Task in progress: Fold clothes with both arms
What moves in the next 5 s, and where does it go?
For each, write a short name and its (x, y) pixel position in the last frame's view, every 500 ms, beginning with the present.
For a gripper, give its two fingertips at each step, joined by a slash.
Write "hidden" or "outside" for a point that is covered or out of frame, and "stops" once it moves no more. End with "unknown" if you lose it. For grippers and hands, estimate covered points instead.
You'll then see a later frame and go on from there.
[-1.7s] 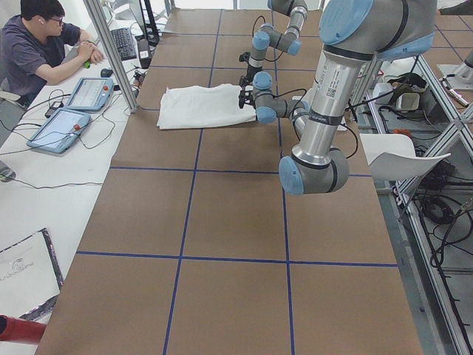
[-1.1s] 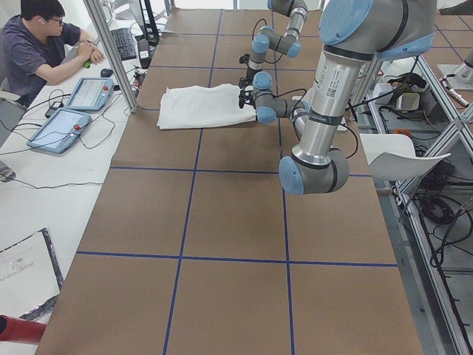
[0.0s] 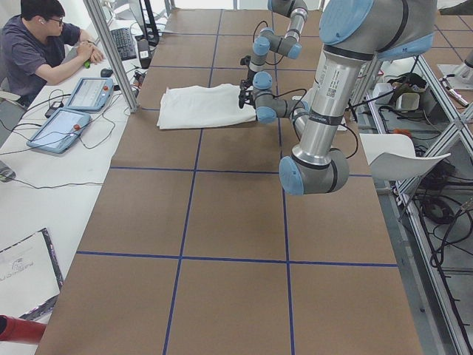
white garment: (208, 106) (209, 106) (209, 105) (209, 105) (226, 102) (239, 100) (238, 102) (233, 103) (230, 103) stops
robot's left gripper: (258, 117)/(258, 117) (258, 117)/(258, 117) (258, 117)/(258, 117) (259, 114)/(259, 114) (268, 98)/(268, 97) (279, 84)/(279, 83) (247, 93)/(247, 92) (219, 98)/(219, 98) (208, 112)/(208, 111) (207, 115)/(208, 114) (209, 118)/(213, 108)
robot's right gripper: (245, 95)/(257, 91) (245, 95)/(255, 93) (249, 95)/(250, 95) (248, 93)/(249, 92) (258, 76)/(260, 76) (271, 60)/(272, 60) (252, 71)/(253, 71) (233, 74)/(234, 74) (219, 85)/(220, 85) (213, 88)/(217, 87) (208, 83)/(219, 77)

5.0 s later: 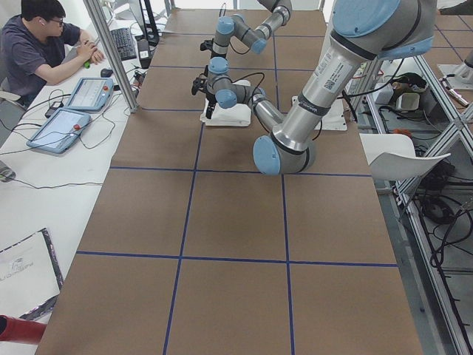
robot's left gripper: (209, 118)/(213, 107) (219, 123)/(224, 111) (211, 129)/(216, 117) (195, 129)/(200, 118) (173, 128)/(180, 117) (171, 129)/(179, 118) (171, 130)/(179, 118) (171, 130)/(179, 117) (169, 134)/(179, 121) (152, 161)/(168, 148) (159, 203)/(175, 185)
robot's right gripper: (209, 82)/(219, 77) (218, 80)/(227, 75) (220, 81)/(229, 75) (220, 82)/(229, 76) (217, 87)/(226, 81) (208, 95)/(215, 86) (203, 98)/(209, 88) (195, 89)/(200, 78) (190, 61)/(192, 51) (205, 26)/(204, 19) (235, 12)/(234, 6)

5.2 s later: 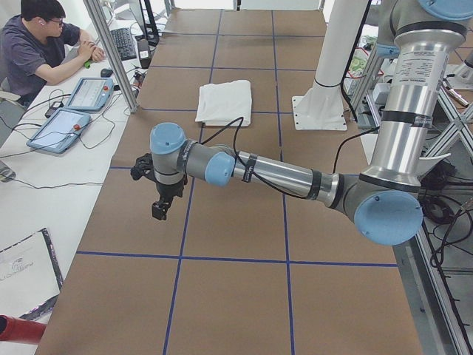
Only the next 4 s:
robot's left gripper: (164, 216)/(179, 196) (180, 239)/(192, 216) (192, 247)/(201, 223) (194, 244)/(203, 219) (197, 242)/(205, 218) stops
robot's right gripper: (239, 11)/(238, 5) (242, 10)/(242, 3) (246, 7)/(247, 1) stops

